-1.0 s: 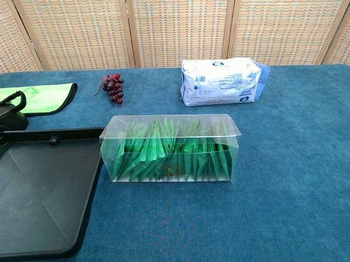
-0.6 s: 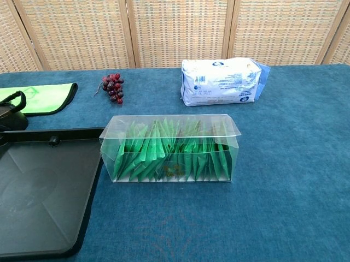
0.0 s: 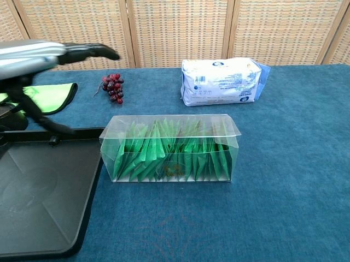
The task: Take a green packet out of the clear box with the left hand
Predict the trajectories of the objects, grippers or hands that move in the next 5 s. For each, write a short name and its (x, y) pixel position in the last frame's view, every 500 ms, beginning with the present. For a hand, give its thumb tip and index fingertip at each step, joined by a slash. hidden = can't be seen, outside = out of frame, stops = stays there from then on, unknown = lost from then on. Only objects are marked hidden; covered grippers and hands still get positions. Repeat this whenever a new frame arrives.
clear plastic box lid: (171, 127) (171, 127) (171, 126) (171, 119) (170, 95) (171, 92) (171, 95) (171, 102) stops
left robot hand: (73, 132)/(119, 58) (143, 150)/(187, 88) (153, 143)/(184, 110) (154, 128)/(175, 111) (144, 90)/(160, 75) (130, 86)/(143, 75) (125, 84)/(141, 65) (131, 64)/(149, 33) (149, 114)/(167, 102) (157, 126)/(175, 116) (160, 131)/(176, 122)

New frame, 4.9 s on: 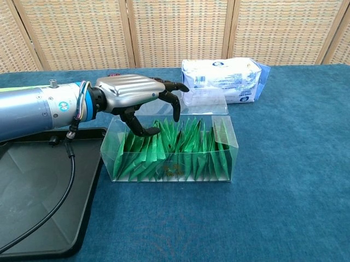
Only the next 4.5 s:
bunch of green packets: (167, 147) (167, 147) (168, 148) (167, 148) (167, 144) (166, 130) (164, 112) (160, 73) (108, 55) (12, 106)
left robot hand: (160, 130)/(176, 121) (160, 134)/(174, 126) (162, 137)/(173, 129) (166, 139)/(172, 131) (167, 134)/(172, 126) (168, 117)/(172, 110) (163, 93)/(166, 86) (153, 52)/(155, 44) (99, 32)/(102, 23) (0, 85)/(2, 79)

